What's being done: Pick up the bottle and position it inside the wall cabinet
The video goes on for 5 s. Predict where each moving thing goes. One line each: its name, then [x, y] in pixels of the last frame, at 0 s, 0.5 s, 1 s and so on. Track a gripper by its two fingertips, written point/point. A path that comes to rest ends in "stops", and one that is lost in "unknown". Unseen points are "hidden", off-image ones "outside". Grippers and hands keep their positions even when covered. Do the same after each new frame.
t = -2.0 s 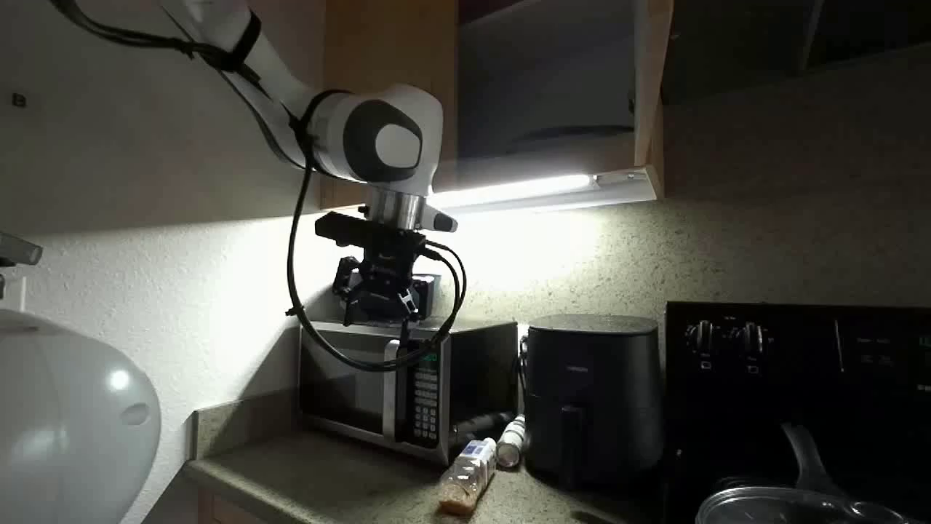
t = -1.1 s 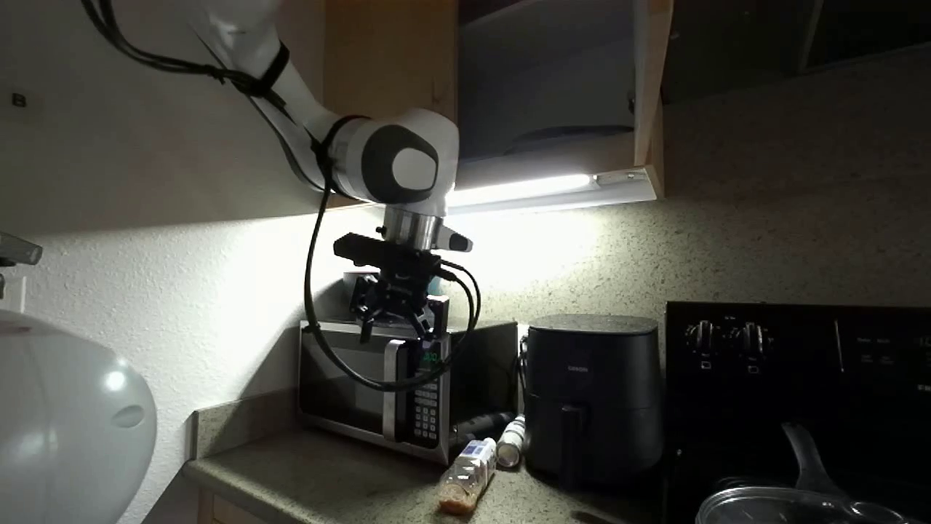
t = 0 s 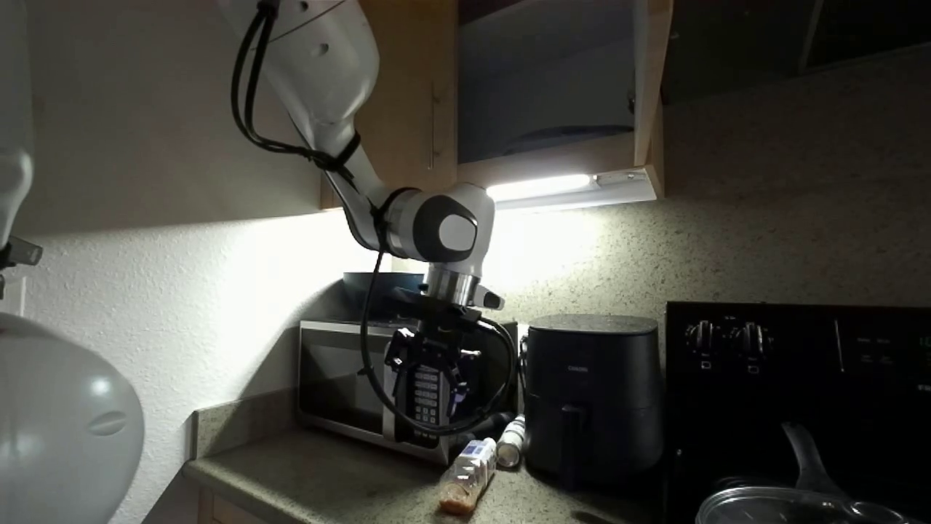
clear spice bottle with white label: [468, 476] [468, 476] [468, 476] [468, 476] [468, 476] [468, 476] [468, 476] [468, 464] [462, 422] [449, 379] [444, 359]
gripper: [447, 415]/[398, 397] [461, 433]/[414, 413] [484, 463]/[438, 443] [488, 471]/[442, 451] [482, 466]/[436, 452] [481, 489]/[436, 475] [472, 509]/[441, 499] [472, 501]/[444, 492] [466, 447]/[440, 439] [448, 404]/[422, 398] [445, 404]/[419, 398]

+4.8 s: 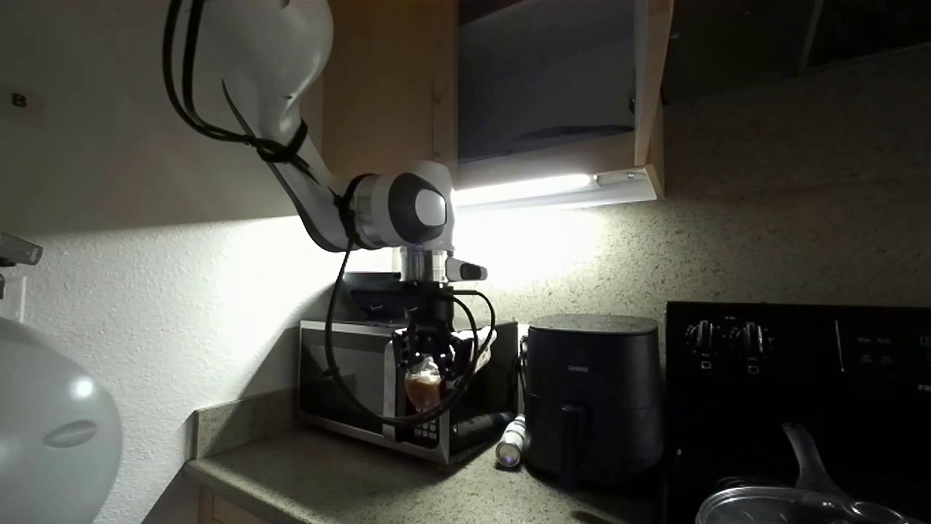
clear spice bottle with white label: [442, 371] [448, 340] [458, 287] [468, 236] [472, 169] [484, 117] [495, 98] [505, 87] [510, 83] [504, 92] [495, 104]
gripper: [445, 404]/[419, 398] [460, 375]/[433, 374] [486, 280]/[462, 287] [491, 263]/[467, 271] [497, 198]/[474, 212] [514, 126]/[492, 145] [515, 129]/[494, 148] [524, 100]/[503, 119] [532, 99]/[511, 115] [527, 107]/[507, 121] [504, 122]/[484, 129]

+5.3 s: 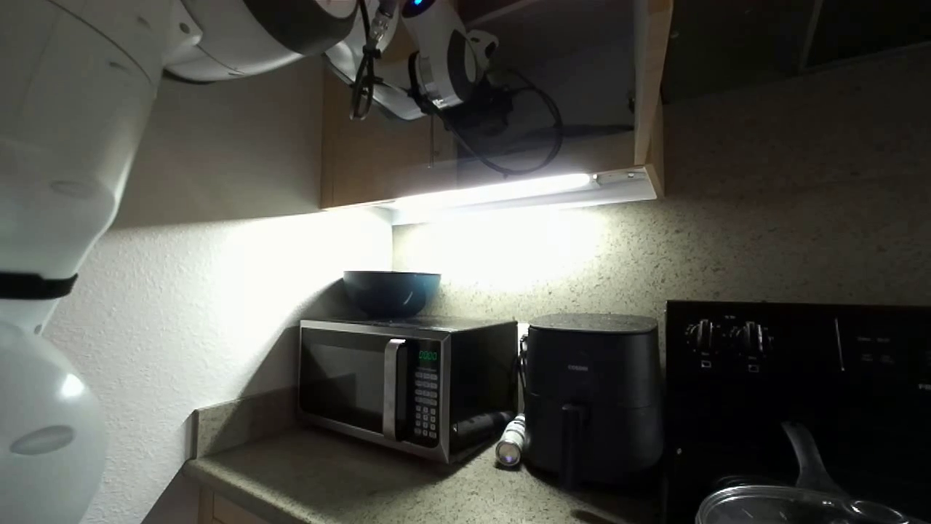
clear spice bottle with white label: [490, 111] [493, 119] [495, 120] [498, 120] [500, 117] [506, 107] [515, 98] [527, 92] [541, 93] stops
gripper: [506, 123]/[486, 130] [512, 148]/[492, 154] [511, 146]/[490, 152] [512, 146]/[491, 153] [521, 135]/[488, 149] [525, 123]/[494, 142] [543, 92]/[514, 119] [551, 84]/[524, 114] [561, 95]/[535, 125] [558, 88]/[532, 118] [535, 63]/[509, 95]

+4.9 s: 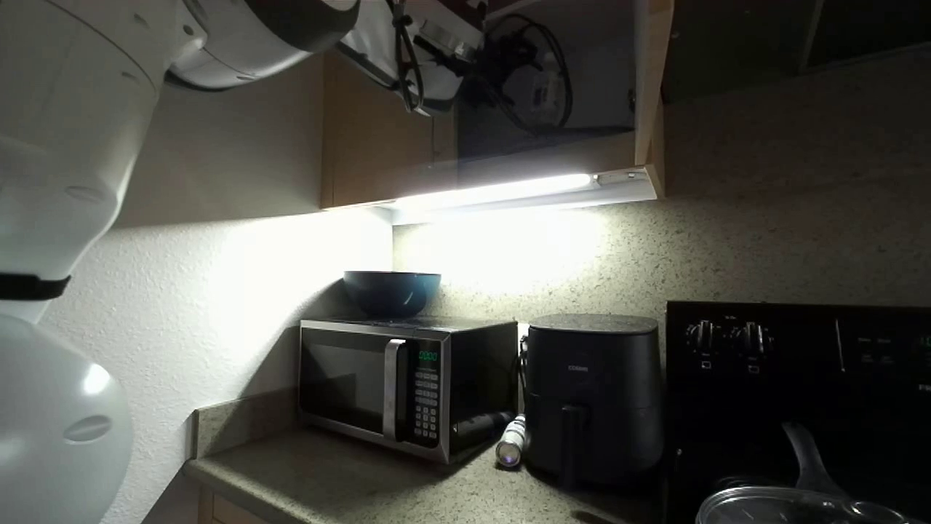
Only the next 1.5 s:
gripper: [540, 70]/[514, 101] [532, 60]/[506, 93] [527, 66]/[501, 98] [510, 50]/[484, 86]

